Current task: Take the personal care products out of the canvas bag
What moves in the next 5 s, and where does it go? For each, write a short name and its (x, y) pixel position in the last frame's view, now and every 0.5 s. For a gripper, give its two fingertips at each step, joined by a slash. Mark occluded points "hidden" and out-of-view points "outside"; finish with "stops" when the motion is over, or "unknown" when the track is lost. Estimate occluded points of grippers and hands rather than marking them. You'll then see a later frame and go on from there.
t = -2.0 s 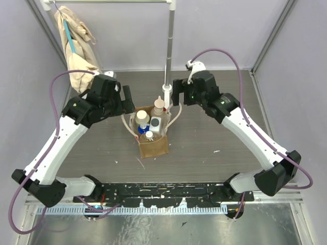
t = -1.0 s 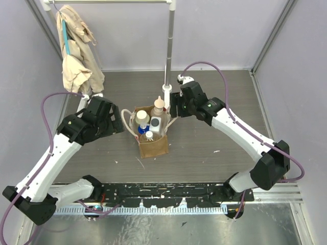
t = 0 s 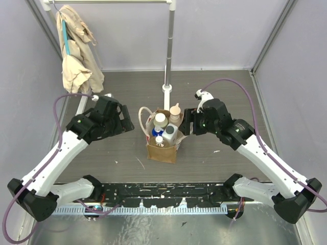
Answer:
brown canvas bag: (163, 137) (163, 137) (163, 137) (163, 137) (163, 137) (159, 133) (159, 133) (154, 132) stops
beige pump bottle: (174, 120) (174, 120) (174, 120) (175, 120) (175, 120) (173, 115) (173, 106) (182, 89) (195, 99) (203, 105) (203, 105)
green bottle with cream cap: (160, 124) (160, 124) (160, 124) (160, 124) (161, 124) (158, 120) (158, 120) (153, 120) stops
orange bottle with blue top: (157, 134) (157, 134) (157, 134) (157, 134) (157, 134) (152, 129) (152, 129) (146, 128) stops
white bottle with dark cap: (170, 136) (170, 136) (170, 136) (170, 136) (169, 136) (163, 134) (163, 134) (157, 133) stops
clear bottle with white cap: (160, 145) (160, 145) (160, 145) (160, 145) (159, 144) (152, 140) (151, 140) (145, 140) stops
robot's left gripper: (115, 132)/(133, 127) (133, 134)/(149, 130) (143, 139)/(150, 137) (142, 138)/(149, 137) (140, 135)/(147, 134) (134, 129)/(141, 128) (133, 129)/(140, 128) (128, 129)/(135, 128) (128, 130)/(135, 129) (128, 130)/(138, 128) (124, 129)/(139, 127)
robot's right gripper: (180, 128)/(193, 125) (183, 114)/(201, 112) (170, 109)/(186, 106) (168, 118)/(180, 115) (170, 115)/(179, 113) (168, 109)/(178, 106) (164, 95)/(174, 92) (174, 76)/(184, 75) (192, 89)/(202, 88) (197, 95)/(211, 95) (177, 84)/(195, 83)

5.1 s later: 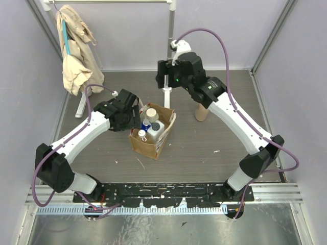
green bottle with cream cap: (152, 119) (152, 119) (152, 119) (152, 119) (152, 119) (152, 119) (154, 115) (158, 109) (168, 93) (180, 90) (182, 102)
robot's right gripper: (158, 78)/(176, 74) (147, 109)/(160, 104) (144, 118)/(156, 112) (146, 117)/(159, 110) (144, 119)/(157, 112) (143, 116)/(155, 112) (146, 115)/(156, 112) (151, 103)/(161, 99) (160, 70)/(171, 68) (177, 77)/(187, 75) (179, 93)/(188, 92)

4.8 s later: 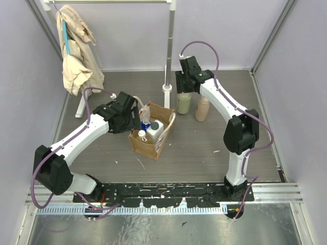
orange bottle with blue top: (145, 128) (145, 128) (145, 128) (145, 128) hidden (145, 127) (148, 120) (159, 107) (186, 101) (202, 114) (215, 122)
robot's left gripper: (124, 131)/(139, 128) (124, 131)/(139, 128) (122, 131)/(138, 128) (113, 128)/(131, 123) (110, 124)/(128, 118) (111, 125)/(129, 120) (112, 127)/(130, 122) (114, 131)/(132, 125) (117, 133)/(134, 127) (119, 133)/(136, 128) (120, 133)/(136, 127)
robot's right gripper: (179, 91)/(188, 89) (177, 89)/(188, 88) (161, 89)/(174, 85) (146, 112)/(156, 104) (137, 129)/(145, 121) (141, 125)/(145, 120) (144, 119)/(148, 115) (154, 94)/(161, 91) (188, 76)/(196, 74) (201, 102)/(208, 102) (216, 111)/(222, 112)

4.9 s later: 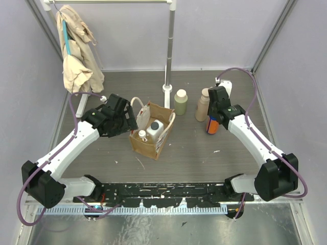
orange bottle with blue top: (214, 122) (219, 120) stops
white bottle with dark cap: (155, 133) (155, 133) (155, 133) (155, 133) (155, 133) (155, 133) (155, 133) (155, 132) (156, 131) (157, 123) (163, 104)
robot's right gripper: (213, 110)/(220, 111) (219, 107)/(228, 109) (193, 95)/(206, 95) (153, 103)/(165, 100) (145, 113)/(163, 114) (148, 128)/(167, 132) (144, 126)/(163, 131) (151, 126)/(163, 128) (150, 126)/(162, 126) (152, 123)/(162, 121) (152, 95)/(164, 94)

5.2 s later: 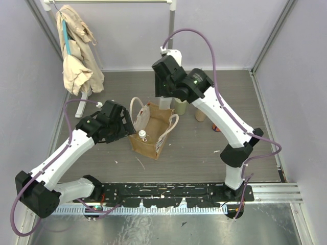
white bottle with dark cap: (166, 95) (193, 101) (204, 114) (206, 124) stops
robot's left gripper: (118, 138)/(135, 132) (119, 138)/(135, 131) (120, 135)/(136, 129) (119, 136)/(136, 131) (120, 137)/(136, 131) (120, 136)/(136, 131) (118, 136)/(135, 130) (116, 135)/(133, 129) (114, 136)/(132, 130) stops
robot's right gripper: (160, 90)/(172, 89) (199, 82)/(212, 84) (201, 105)/(211, 106) (203, 115)/(213, 117) (201, 115)/(214, 117) (181, 101)/(200, 101) (147, 121)/(163, 114) (140, 138)/(153, 129) (139, 141)/(151, 133) (139, 140)/(151, 131) (138, 137)/(151, 128)

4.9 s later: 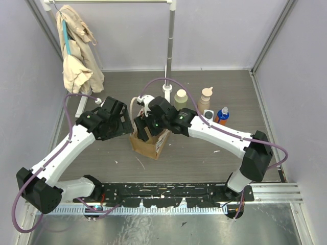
clear bottle with white cap: hidden hidden (145, 139) (149, 137) (159, 120) (177, 98) (191, 102) (191, 118) (190, 122) stops
robot's left gripper: (113, 136)/(131, 131) (111, 135)/(129, 129) (110, 135)/(129, 129) (110, 135)/(128, 129) (110, 135)/(128, 129) (110, 135)/(129, 130) (111, 136)/(129, 130) (112, 137)/(130, 131) (112, 137)/(130, 132) (110, 137)/(128, 131) (104, 132)/(123, 127)
robot's right gripper: (138, 137)/(151, 128) (139, 137)/(151, 129) (140, 138)/(150, 131) (142, 137)/(151, 131) (151, 116)/(161, 109) (177, 86)/(190, 84) (188, 96)/(200, 94) (186, 111)/(197, 109) (181, 112)/(197, 110) (181, 96)/(199, 95) (201, 87)/(219, 89)

